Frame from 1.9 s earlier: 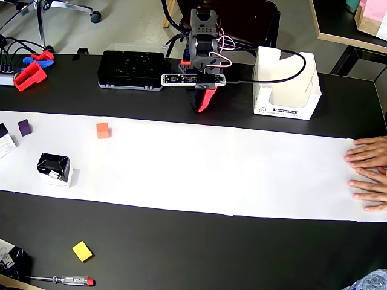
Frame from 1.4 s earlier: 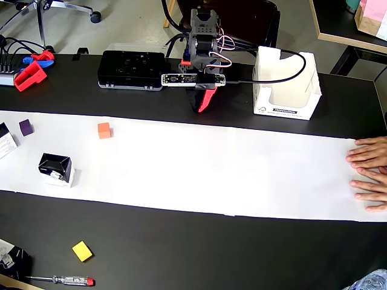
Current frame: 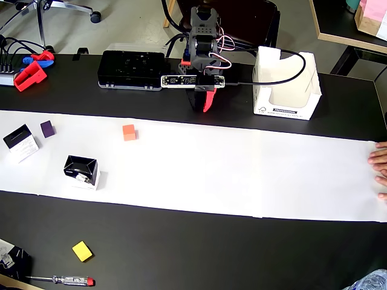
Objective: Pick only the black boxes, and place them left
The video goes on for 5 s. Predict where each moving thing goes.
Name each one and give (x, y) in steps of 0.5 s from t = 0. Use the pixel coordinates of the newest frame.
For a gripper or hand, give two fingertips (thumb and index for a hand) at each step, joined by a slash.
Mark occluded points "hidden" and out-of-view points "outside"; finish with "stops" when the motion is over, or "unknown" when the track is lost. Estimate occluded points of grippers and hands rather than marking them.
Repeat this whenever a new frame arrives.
black and white box: (82, 172) (93, 173) (103, 174) (112, 175) (123, 176) (135, 176) (144, 177) (153, 178) (165, 174) (175, 169) (183, 163)
black and white box: (21, 143) (30, 144) (39, 144) (46, 146) (56, 146) (66, 147) (74, 148) (82, 149) (89, 149) (97, 150) (106, 150)
black and white box: hidden hidden hidden hidden hidden (5, 140) (12, 140) (18, 141) (24, 141) (31, 142) (39, 142)
orange cube: (129, 132) (140, 134) (149, 134) (158, 135) (168, 135) (179, 136) (187, 137) (195, 137) (203, 138) (211, 138) (220, 139)
purple cube: (47, 129) (56, 130) (66, 130) (73, 131) (83, 132) (93, 132) (100, 133) (108, 134) hidden hidden hidden
yellow cube: hidden (1, 159) (5, 159) (13, 161) (22, 162) (31, 163) (38, 164) (45, 164) (52, 165) (60, 166) (68, 167)
hand on the left: (386, 173)/(373, 167) (386, 174)/(381, 168) (386, 172)/(383, 163) (386, 164)/(362, 156) (386, 167)/(368, 158) (386, 169)/(374, 161) (386, 166)/(367, 154) (386, 163)/(361, 147) (386, 162)/(369, 148) (386, 162)/(371, 148) (386, 163)/(372, 148)
hand on the right: (382, 172)/(375, 178) (385, 169)/(378, 175) (368, 173)/(361, 184) (377, 173)/(369, 182) (371, 171)/(364, 181) (366, 170)/(360, 181) (376, 169)/(370, 179) (386, 169)/(381, 177) (370, 167)/(365, 178) (374, 164)/(367, 175) (382, 161)/(374, 171)
gripper: (197, 111)/(205, 111) (197, 106)/(224, 108) (192, 98)/(232, 105) (186, 85)/(232, 95) (179, 91)/(222, 109) (178, 105)/(199, 139) (165, 127)/(171, 167) (158, 149)/(153, 190) (160, 170)/(156, 202) (172, 175)/(174, 192) (173, 154)/(187, 166)

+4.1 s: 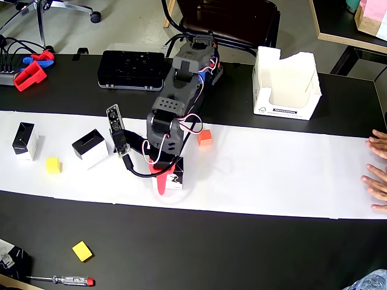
black and white box: (167, 173) (176, 168) (185, 162) (190, 161) (192, 163) (193, 164) (217, 147) (255, 109) (281, 75) (283, 64) (293, 70)
black and white box: (90, 149) (99, 150) (107, 150) (112, 151) (114, 151) (116, 151) (123, 152) (133, 153) (141, 153) (151, 154) (160, 155)
black and white box: (25, 141) (33, 142) (40, 142) (44, 143) (46, 143) (48, 144) (54, 144) (63, 145) (70, 145) (80, 146) (88, 147)
orange cube: (204, 138) (213, 139) (222, 139) (226, 140) (228, 140) (230, 140) (237, 141) (247, 142) (255, 142) (264, 143) (272, 144)
purple cube: hidden hidden (137, 135) (138, 135) (140, 136) (142, 136) (149, 137) (158, 138) (166, 138) (176, 139) (184, 140)
yellow cube: (53, 166) (61, 166) (69, 167) (74, 167) (75, 168) (77, 168) (84, 169) (94, 169) (102, 170) (111, 172) (119, 173)
hand on the left: (386, 162)/(370, 148) (386, 162)/(371, 148) (386, 163)/(373, 148) (386, 162)/(374, 147) (386, 160)/(377, 145) (386, 158)/(379, 143) (386, 157)/(374, 141) (386, 159)/(370, 143) (386, 159)/(376, 144) (386, 158)/(373, 142) (386, 160)/(376, 146)
hand on the right: (367, 166)/(362, 178) (375, 163)/(368, 174) (384, 160)/(375, 170) (384, 160)/(376, 169) (379, 161)/(372, 171) (374, 163)/(368, 173) (380, 163)/(375, 173) (386, 162)/(379, 170) (380, 162)/(375, 171) (384, 164)/(380, 173) (386, 160)/(383, 169)
gripper: (164, 173)/(162, 196) (172, 172)/(176, 189) (172, 149)/(189, 159) (182, 128)/(211, 140) (176, 132)/(208, 168) (194, 161)/(209, 178) (208, 157)/(220, 165) (255, 122)/(271, 122) (283, 83)/(297, 81) (277, 67)/(290, 67) (288, 72)/(300, 74)

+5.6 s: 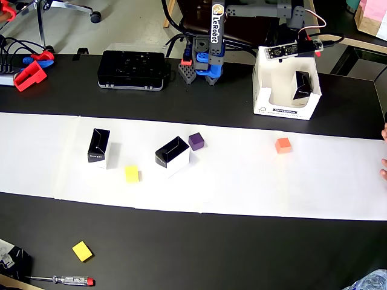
black and white box: (173, 156) (184, 157) (193, 158) (202, 160) (209, 162) (211, 159) (223, 142) (253, 110) (283, 79) (284, 69) (273, 78)
black and white box: (99, 149) (109, 149) (117, 150) (127, 152) (136, 152) (144, 153) (153, 154) (162, 154) (171, 154) (181, 155) (193, 156)
orange cube: (283, 146) (292, 146) (299, 147) (308, 148) (315, 149) (322, 149) (329, 150) (337, 150) (344, 151) (352, 151) (360, 152)
purple cube: (196, 141) (206, 142) (214, 143) (223, 144) (232, 145) (239, 145) (248, 146) (256, 147) (264, 147) (274, 148) (284, 149)
yellow cube: (132, 174) (142, 175) (150, 176) (160, 177) (169, 178) (177, 178) (186, 179) (195, 179) (204, 180) (215, 181) (226, 182)
hand on the left: (386, 153)/(385, 140) (386, 156)/(377, 141) (386, 160)/(379, 145) (386, 159)/(378, 144) (386, 158)/(375, 141) (386, 155)/(380, 140) (386, 150)/(384, 134) (386, 150)/(385, 134) (386, 151)/(386, 135) (386, 155)/(382, 135) (372, 158)/(372, 139)
gripper: (283, 62)/(320, 62) (258, 81)/(306, 85) (214, 98)/(254, 121) (195, 127)/(227, 158) (197, 147)/(232, 176) (209, 162)/(227, 175) (217, 147)/(230, 154) (278, 109)/(295, 110) (298, 73)/(313, 72) (273, 72)/(286, 75) (273, 68)/(309, 73)

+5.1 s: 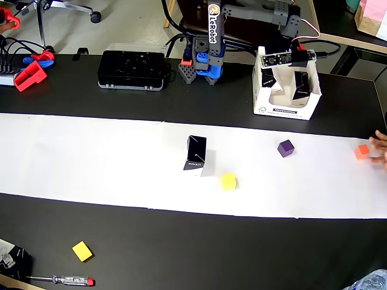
black and white box: (195, 156) (208, 157) (219, 158) (229, 159) (238, 160) (250, 156) (261, 143) (278, 122) (306, 76) (299, 69) (282, 81)
orange cube: (362, 152) (362, 117) stops
purple cube: (286, 149) (298, 150) (306, 151) (315, 152) (324, 152) (332, 153) (341, 154) (349, 155) (356, 156) (363, 157) (369, 158)
yellow cube: (229, 182) (241, 183) (252, 184) (262, 185) (272, 186) (282, 186) (291, 187) (301, 188) (309, 189) (317, 190) (324, 190)
hand on the left: (369, 159)/(369, 140) (381, 122)/(381, 110) (386, 143)/(385, 133) (386, 148)/(385, 138) outside (386, 151)/(382, 136) (386, 151)/(381, 135) (386, 152)/(381, 135) (386, 153)/(383, 141) outside (386, 154)/(382, 139)
gripper: (272, 66)/(311, 69) (254, 82)/(300, 78) (231, 104)/(281, 106) (228, 135)/(278, 137) (218, 151)/(268, 153) (234, 164)/(278, 168) (244, 162)/(255, 163) (271, 129)/(283, 129) (302, 77)/(313, 74) (295, 73)/(305, 72) (271, 81)/(280, 82)

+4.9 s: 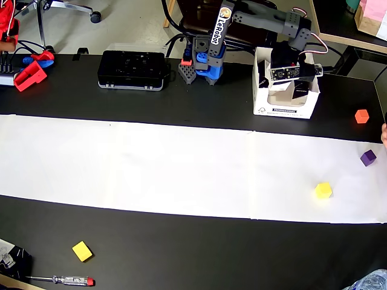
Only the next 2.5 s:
black and white box: (301, 88) (301, 89) (295, 87) (292, 85) stops
black and white box: (281, 79) (284, 90) (281, 93) stops
purple cube: (368, 158) (372, 158) (378, 157) (381, 152) (357, 85) (347, 107)
yellow cube: (323, 190) (328, 191) (335, 192) (339, 193) (339, 193) (379, 202)
hand on the left: (386, 153)/(382, 138) (385, 159)/(383, 142) (378, 164)/(371, 152) (372, 164)/(366, 151) (362, 92)/(353, 91) (354, 120)/(342, 114)
hand on the right: outside outside (369, 167)/(368, 179) (369, 173)/(360, 187) (345, 173)/(337, 184) (371, 187)/(369, 197)
gripper: (273, 79)/(282, 80) (271, 83)/(305, 88) (277, 70)/(317, 53) (247, 90)/(281, 78) (213, 84)/(213, 84) (187, 103)/(187, 103)

